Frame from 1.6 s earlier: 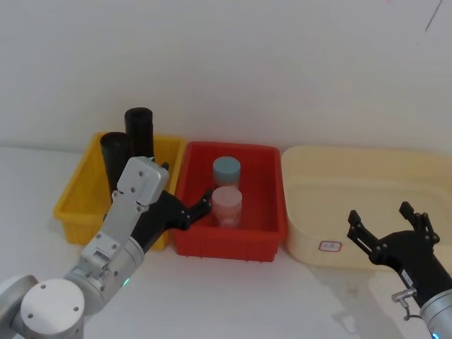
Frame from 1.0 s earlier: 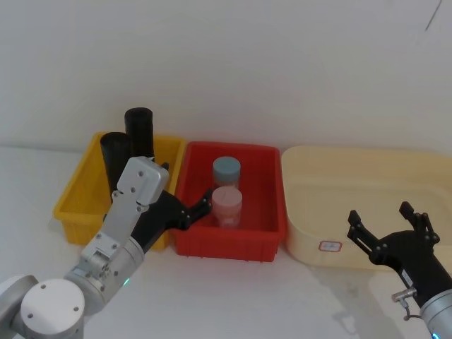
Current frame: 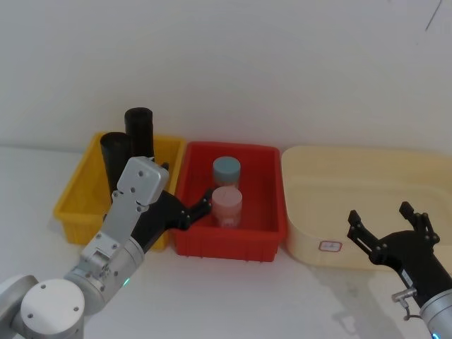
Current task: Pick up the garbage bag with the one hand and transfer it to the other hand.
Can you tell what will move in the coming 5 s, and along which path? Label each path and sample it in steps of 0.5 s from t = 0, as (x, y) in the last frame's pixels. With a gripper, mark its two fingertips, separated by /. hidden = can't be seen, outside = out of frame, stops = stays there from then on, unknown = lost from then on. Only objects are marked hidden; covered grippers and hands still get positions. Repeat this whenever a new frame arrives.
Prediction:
robot's left gripper: (170, 167)/(211, 193) (170, 167)/(211, 193) (170, 167)/(211, 193) (170, 167)/(212, 193) (174, 154)/(215, 182) (150, 157)/(190, 185) (119, 170)/(163, 193) (91, 173)/(138, 193) (82, 176)/(127, 194) (89, 180)/(132, 197) (89, 177)/(132, 193)

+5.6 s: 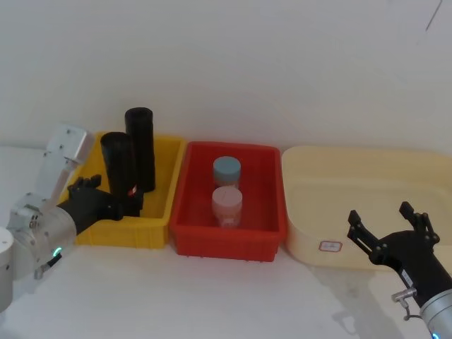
robot's left gripper: (102, 179)/(143, 195) (104, 181)/(144, 197) (107, 182)/(146, 196) (103, 180)/(143, 194) (105, 178)/(144, 192) (108, 176)/(147, 190) (114, 177)/(145, 188) (119, 178)/(140, 186) stops
robot's right gripper: (352, 210)/(402, 201) (352, 210)/(402, 201) (352, 210)/(402, 201) (352, 210)/(402, 201) (352, 210)/(402, 201) (352, 210)/(402, 201) (352, 210)/(402, 201) (352, 210)/(402, 201) (345, 206)/(394, 195) (302, 185)/(348, 168) (244, 170)/(283, 150)

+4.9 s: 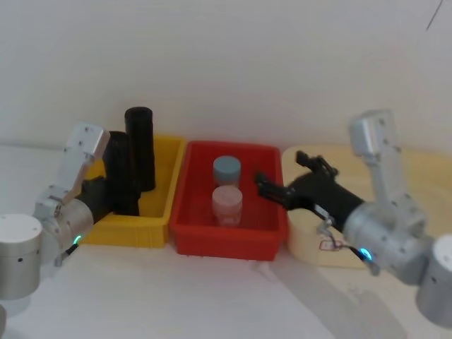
toothpick jar with pink lid: (227, 207) (227, 207) (227, 207) (228, 207) (230, 205) (232, 203) (236, 193) (249, 172) (291, 138) (349, 123) (405, 130)
robot's right gripper: (254, 171)/(294, 152) (216, 174)/(252, 155) (207, 187)/(242, 167) (209, 197)/(242, 177) (212, 202)/(242, 183) (217, 201)/(238, 188) (218, 197)/(239, 184) (231, 163)/(255, 151) (274, 129)/(301, 117) (335, 110)/(367, 100) (390, 117)/(424, 110)

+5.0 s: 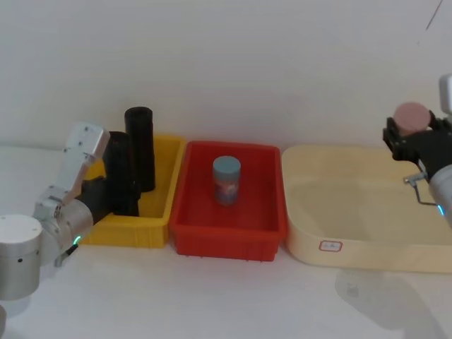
black garbage bag roll: (121, 175) (121, 175) (121, 174) (121, 165) (128, 133) (149, 118) (182, 125) (211, 126) (223, 125) stops
toothpick jar with pink lid: (405, 130) (403, 164) (385, 195) (374, 181) stops
toothpick jar with blue lid: (227, 180) (227, 180) (227, 180) (227, 180) (227, 180) (227, 180) (227, 180) (229, 180) (235, 179) stops
robot's left gripper: (120, 179)/(139, 185) (120, 179)/(139, 185) (120, 179)/(139, 185) (121, 169)/(139, 176) (129, 130)/(147, 140) (155, 118)/(172, 130) (191, 128)/(203, 141) (225, 129)/(234, 142) (234, 128)/(243, 141) stops
robot's right gripper: (390, 117)/(424, 110) (392, 146)/(424, 138) (381, 158)/(425, 148) (378, 162)/(425, 150) (378, 162)/(424, 151) (372, 158)/(419, 146) (348, 153)/(392, 135) (318, 153)/(358, 129) (317, 147)/(358, 126) (313, 135)/(355, 118) (294, 124)/(333, 105)

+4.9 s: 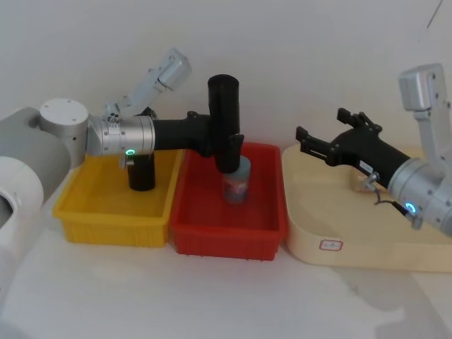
robot's right gripper: (298, 127)/(338, 108) (277, 119)/(315, 98) (256, 115)/(292, 93) (236, 113)/(270, 88) (224, 110)/(258, 84) (215, 109)/(248, 83) (205, 110)/(237, 84) (201, 108)/(232, 83) (197, 107)/(229, 83) (195, 108)/(227, 84) (197, 105)/(223, 86)

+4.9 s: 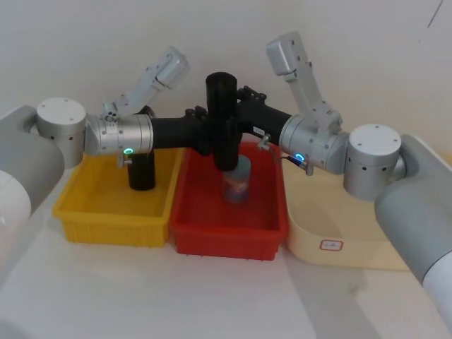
black garbage bag roll: (224, 121) (224, 121) (224, 121) (224, 121) (224, 121) (224, 121) (241, 110) (261, 96) (282, 83) (340, 84) (375, 85)
robot's right gripper: (196, 106)/(225, 85) (201, 101)/(218, 89) (201, 101)/(218, 89) (201, 101)/(218, 89) (201, 101)/(218, 89) (201, 101)/(218, 89) (203, 98)/(220, 85) (224, 79)/(243, 66) (258, 65)/(279, 50) (311, 57)/(335, 43) (364, 68)/(391, 54)

